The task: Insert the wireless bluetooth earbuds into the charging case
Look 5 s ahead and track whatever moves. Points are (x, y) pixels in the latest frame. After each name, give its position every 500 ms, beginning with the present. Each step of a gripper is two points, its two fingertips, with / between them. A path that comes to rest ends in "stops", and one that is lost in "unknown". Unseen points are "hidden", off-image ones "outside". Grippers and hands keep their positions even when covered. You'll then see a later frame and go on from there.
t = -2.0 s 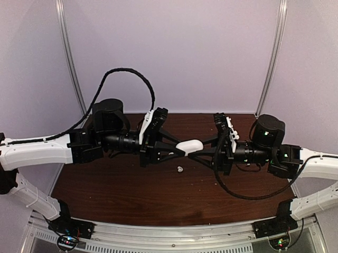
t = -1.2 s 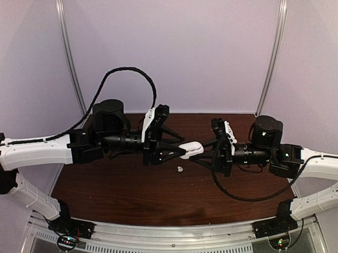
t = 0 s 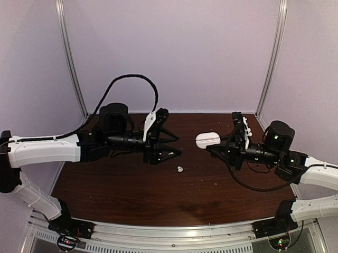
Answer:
white charging case: (208, 141) (204, 147) (202, 153) (202, 154) (203, 153) (204, 149) stops
left gripper: (182, 153)/(178, 138) (192, 154)/(190, 139) (200, 155)/(197, 140) (200, 153)/(197, 138) (187, 143)/(183, 131) (166, 127)/(161, 122) (170, 142)/(167, 136) (170, 154)/(170, 149) (171, 156)/(172, 152) (172, 156)/(174, 152) (170, 153)/(172, 150)
right gripper: (206, 148)/(212, 140) (203, 155)/(209, 145) (201, 160)/(207, 150) (201, 163)/(207, 152) (202, 162)/(208, 151) (203, 158)/(210, 148) stops

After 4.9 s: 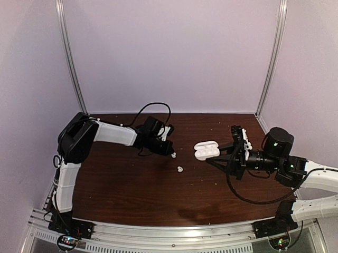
white charging case: (206, 151) (204, 154) (198, 159) (193, 164) (192, 165) (191, 166) (190, 169) (191, 171) (193, 168) (193, 165) (193, 164)
white earbud: (174, 155) (163, 147) (158, 138) (173, 149) (188, 160) (192, 163) (193, 166) (194, 168) (196, 166) stops
left gripper: (172, 155)/(174, 152) (163, 146)/(164, 143) (159, 136)/(159, 133) (173, 146)/(174, 143) (189, 156)/(190, 154) (194, 160)/(194, 157) (196, 163)/(196, 160) (198, 166)/(198, 163) (202, 162)/(202, 160) (198, 161)/(199, 158) (197, 162)/(198, 159)
right gripper: (205, 160)/(212, 150) (203, 162)/(209, 152) (198, 167)/(204, 157) (194, 172)/(199, 162) (193, 173)/(198, 163) (192, 175)/(197, 165) (191, 177)/(196, 168) (192, 178)/(197, 168) (194, 176)/(199, 166) (193, 173)/(199, 163) (194, 173)/(199, 163)

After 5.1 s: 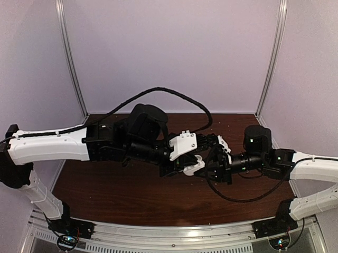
white charging case: (193, 165) (193, 165) (194, 164) (195, 165) (196, 166) (199, 164) (203, 161) stops
white earbud: (197, 164) (197, 164) (198, 164) (199, 164) (200, 165) (203, 164) (207, 161) stops
left gripper: (198, 163)/(198, 159) (196, 162)/(196, 157) (196, 162)/(197, 158) (196, 163)/(197, 158) (197, 164)/(198, 161) (186, 157)/(186, 151) (171, 149)/(168, 141) (182, 160)/(177, 149) (190, 159)/(186, 148) (199, 159)/(195, 147) (196, 158)/(192, 145)
right gripper: (194, 173)/(199, 163) (194, 173)/(199, 163) (194, 173)/(200, 163) (195, 173)/(201, 163) (196, 174)/(202, 164) (198, 172)/(205, 162) (202, 168)/(208, 159) (203, 167)/(209, 158) (202, 169)/(208, 160) stops

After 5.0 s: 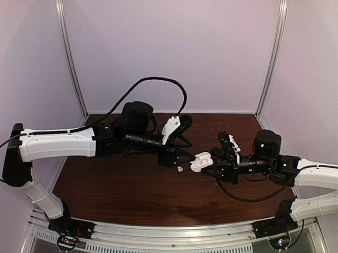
white charging case: (202, 162) (203, 158) (204, 156) stops
white earbud: (206, 161) (207, 158) (208, 155) stops
white earbud: (180, 169) (180, 169) (180, 169) (180, 170) (175, 176) (173, 179) (173, 179) (173, 179) (175, 177) (175, 173) (172, 153)
left gripper: (196, 158)/(192, 144) (189, 157)/(185, 148) (185, 161)/(184, 156) (184, 170)/(187, 167) (177, 176)/(181, 173) (173, 170)/(170, 161) (169, 179)/(170, 169) (171, 183)/(175, 176) (175, 180)/(177, 175) (175, 175)/(176, 172) (172, 154)/(172, 151)
right gripper: (201, 170)/(208, 160) (202, 166)/(208, 157) (203, 163)/(209, 154) stops

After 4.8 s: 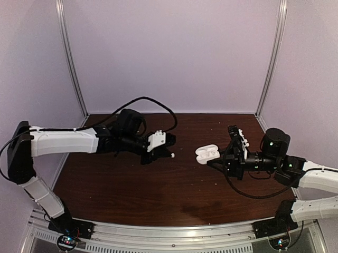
white charging case: (208, 154) (203, 156) (199, 157) (197, 158) (197, 158) (198, 157) (199, 156) (200, 155) (199, 160) (199, 157) (201, 151)
white earbud: (212, 154) (208, 157) (204, 157) (202, 159) (202, 158) (203, 157) (204, 156) (204, 155) hidden hidden hidden
white earbud: (172, 155) (173, 149) (188, 158) (191, 159) (192, 159) (194, 159) (195, 157) (195, 156) hidden hidden hidden
left gripper: (172, 156)/(172, 154) (172, 150)/(173, 147) (186, 159)/(187, 155) (190, 160)/(191, 156) (191, 160)/(192, 157) (191, 156)/(192, 152) (189, 145)/(189, 141) (189, 145)/(188, 139) (195, 153)/(194, 146) (192, 155)/(183, 141) (184, 152)/(167, 131)
right gripper: (206, 162)/(213, 153) (202, 164)/(208, 154) (198, 166)/(205, 155) (196, 167)/(203, 157) (196, 167)/(203, 156) (197, 165)/(204, 155) (198, 163)/(205, 153) (199, 162)/(205, 152) (198, 167)/(205, 156) (198, 163)/(204, 154) (199, 156)/(206, 148)

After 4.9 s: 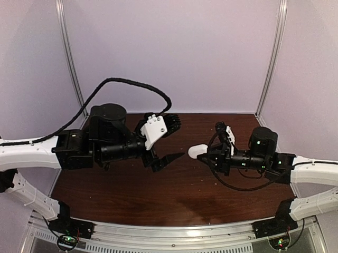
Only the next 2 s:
white charging case: (199, 151) (213, 147) (213, 160) (214, 162) (216, 162)
left gripper: (185, 153)/(168, 132) (180, 145)/(157, 127) (172, 145)/(152, 129) (172, 147)/(153, 130) (170, 145)/(152, 129)
right gripper: (197, 157)/(204, 149) (211, 153)/(217, 145) (211, 163)/(217, 157) (213, 166)/(219, 158) (219, 164)/(219, 156)

